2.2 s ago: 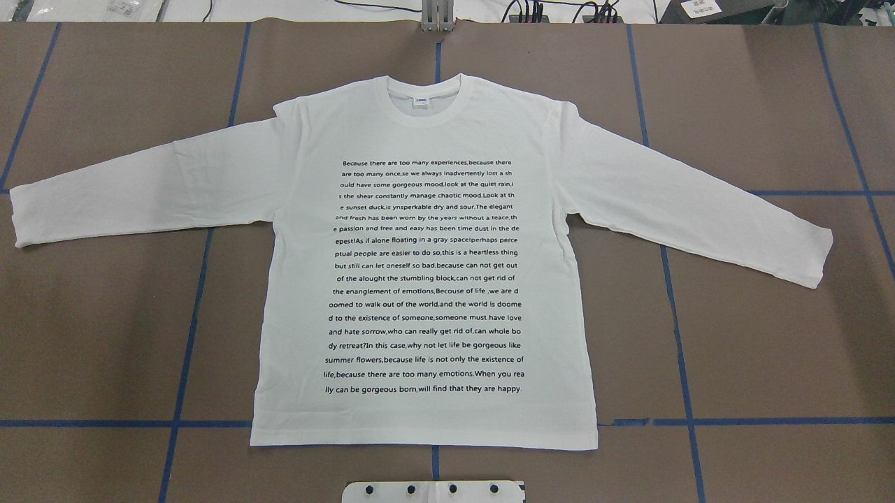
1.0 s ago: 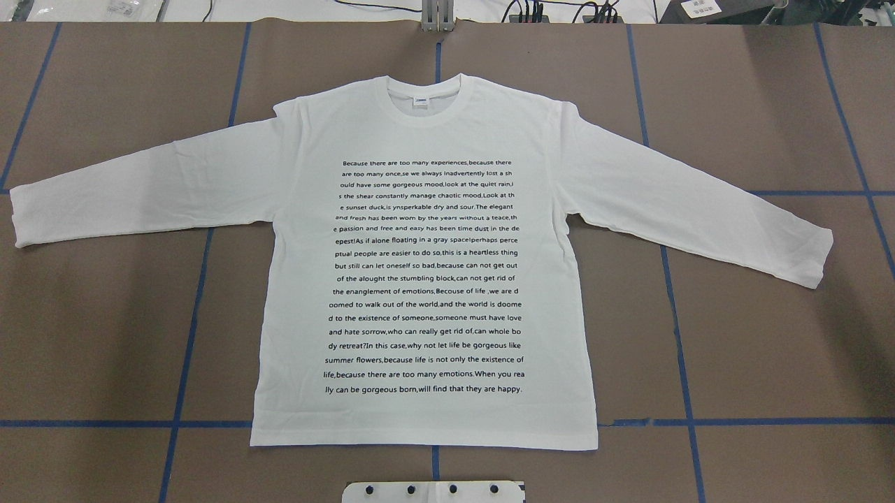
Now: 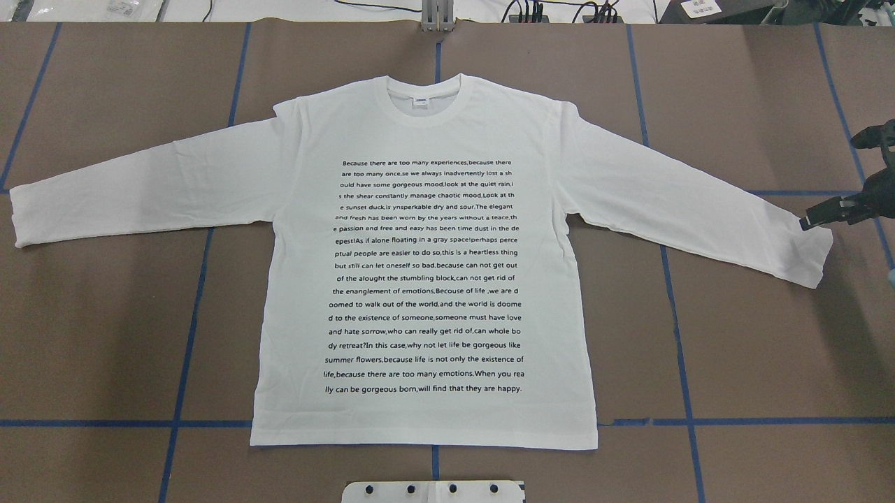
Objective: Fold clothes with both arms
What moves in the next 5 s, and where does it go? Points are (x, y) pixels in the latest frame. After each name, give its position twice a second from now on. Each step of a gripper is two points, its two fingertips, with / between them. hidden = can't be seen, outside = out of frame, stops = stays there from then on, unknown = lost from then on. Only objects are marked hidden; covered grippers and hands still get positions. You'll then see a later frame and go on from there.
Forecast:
white long-sleeved printed shirt: (421, 256) (421, 256) (421, 256) (421, 256) (421, 255) (420, 254) (411, 254) (400, 256) stops
robot's right gripper: (804, 226)/(847, 220) (804, 236)/(846, 231) (805, 242)/(839, 238) (802, 240)/(821, 237) (813, 231)/(815, 231) (802, 206)/(804, 206) (673, 152)/(674, 152) (501, 125)/(503, 125) (368, 134)/(370, 135) (332, 169)/(334, 170) (316, 195)/(318, 195)

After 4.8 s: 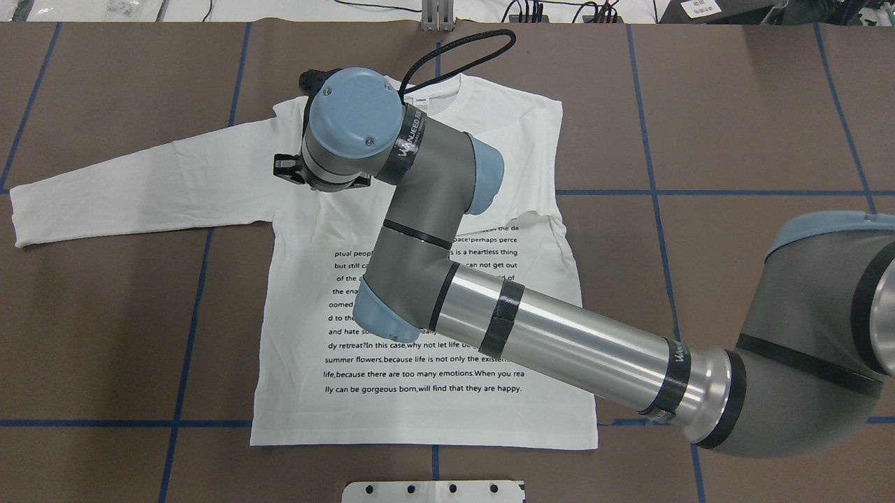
robot's left gripper: outside outside outside outside outside outside/(22, 204) outside/(35, 208) outside/(36, 205) outside/(41, 211) (7, 213)/(42, 213) (19, 213)/(40, 212)
robot's right gripper: (316, 185)/(318, 185) (312, 199)/(314, 200) (280, 189)/(308, 190) (298, 178)/(354, 183) (444, 168)/(500, 168) (571, 160)/(631, 153) (597, 158)/(657, 152) stops

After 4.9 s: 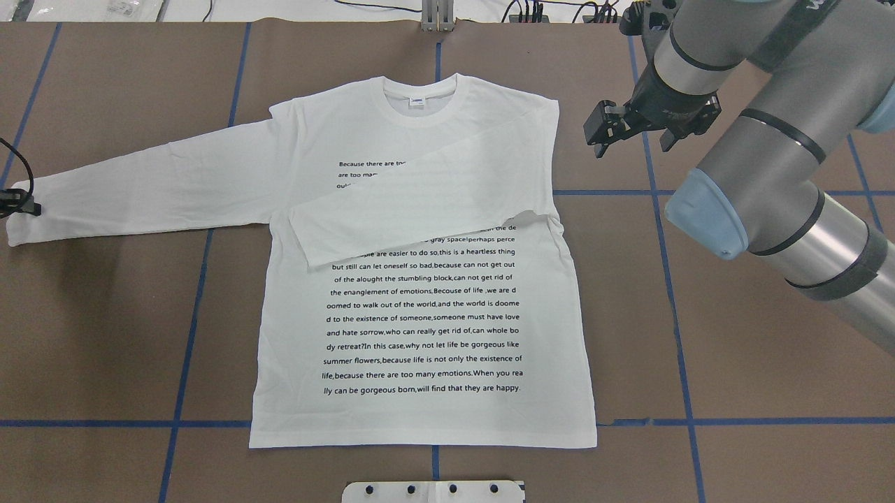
white long-sleeved printed shirt: (392, 258) (390, 258) (392, 259) (401, 260) (413, 264) (422, 270) stops
robot's left gripper: (19, 213)/(39, 213) (39, 207)/(41, 207) (70, 189)/(71, 189) (159, 138)/(160, 138) (311, 124)/(312, 124) (431, 103)/(433, 102) (488, 145)/(490, 144) (493, 181)/(495, 180) (519, 230)/(523, 229) (511, 242)/(558, 230) (442, 247)/(493, 235)
robot's right gripper: (599, 153)/(659, 147) (601, 150)/(662, 144) (615, 157)/(676, 151) (651, 179)/(712, 172) (689, 207)/(751, 200) (709, 224)/(771, 216) (710, 225)/(772, 217) (709, 224)/(771, 216) (712, 228)/(772, 221) (707, 231)/(767, 224) (678, 241)/(737, 237)

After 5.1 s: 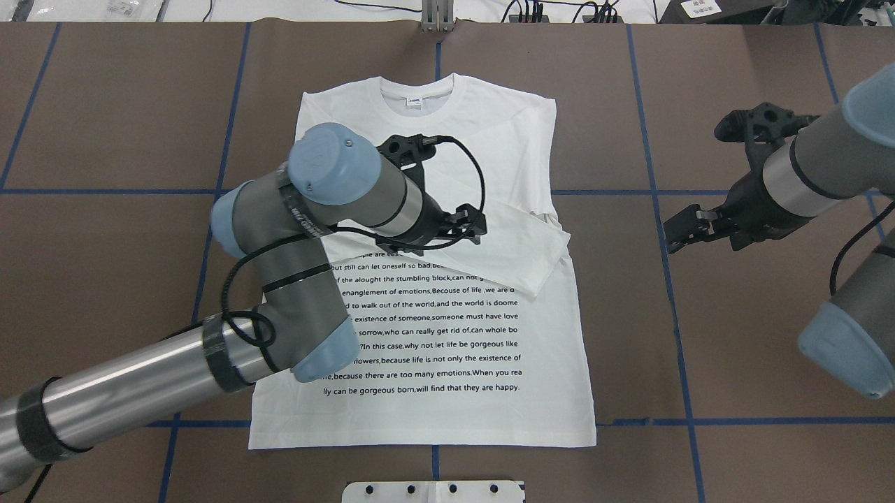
robot's left gripper: (428, 248)/(479, 237) (309, 256)/(363, 255) (224, 280)/(280, 284) (213, 284)/(268, 288) stops
robot's right gripper: (671, 247)/(731, 244) (614, 307)/(674, 306) (574, 400)/(632, 400) (558, 436)/(616, 436) (559, 436)/(615, 436) (563, 436)/(614, 436) (569, 427)/(612, 429) (570, 427)/(613, 429) (573, 430)/(609, 432) (572, 433)/(608, 435) (576, 435)/(603, 436)

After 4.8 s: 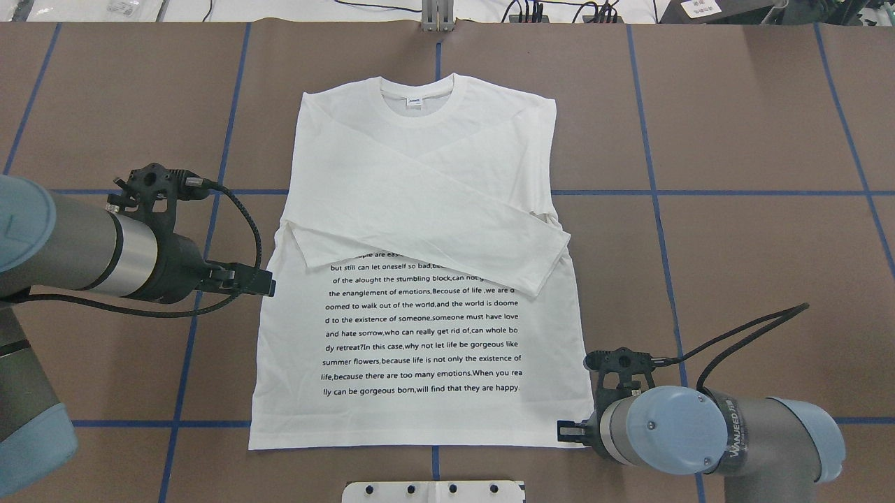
robot's left gripper: (216, 284)/(271, 288) (216, 284)/(272, 288) (215, 287)/(270, 291) (227, 346)/(283, 341) (240, 415)/(296, 405) (240, 426)/(292, 416) (246, 443)/(289, 434) (255, 442)/(282, 436) (261, 441)/(281, 437) (271, 438)/(273, 437) (265, 438)/(266, 438)
robot's right gripper: (573, 434)/(607, 435) (587, 438)/(588, 438) (585, 435)/(586, 435) (567, 419)/(568, 419) (563, 404)/(564, 404) stops

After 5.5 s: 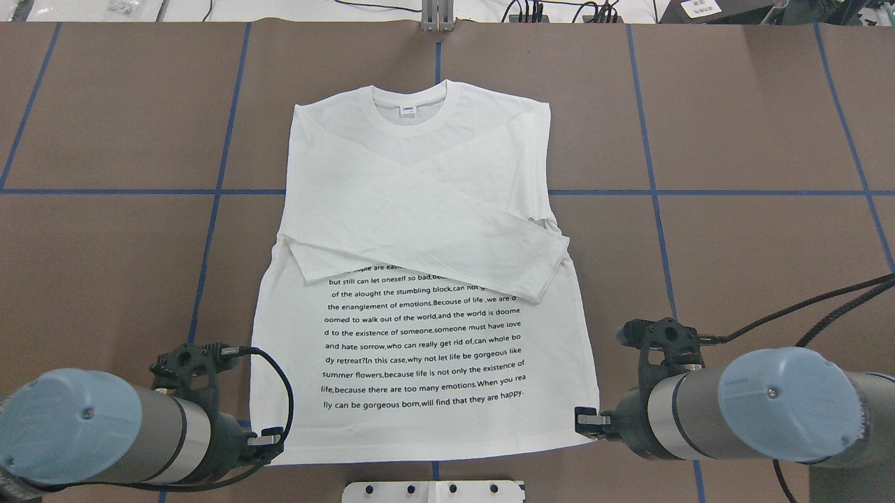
white long-sleeved printed shirt: (421, 284) (425, 304) (428, 325) (431, 330) (430, 296) (429, 262) (428, 249) (427, 242) stops
robot's left gripper: (265, 453)/(267, 453) outside outside (247, 457)/(249, 456) (257, 333)/(259, 333) (271, 260)/(273, 259) (275, 198)/(276, 197) (270, 182)/(272, 182) (282, 173)/(284, 172) (289, 168)/(290, 167) (282, 166)/(295, 161)
robot's right gripper: (589, 429)/(591, 429) (634, 484)/(636, 484) outside (631, 404)/(632, 404) (598, 274)/(600, 275) (591, 193)/(592, 194) (583, 163)/(584, 164) (577, 148)/(578, 149) (580, 142)/(582, 143) (566, 156)/(567, 157) (554, 160)/(567, 166)

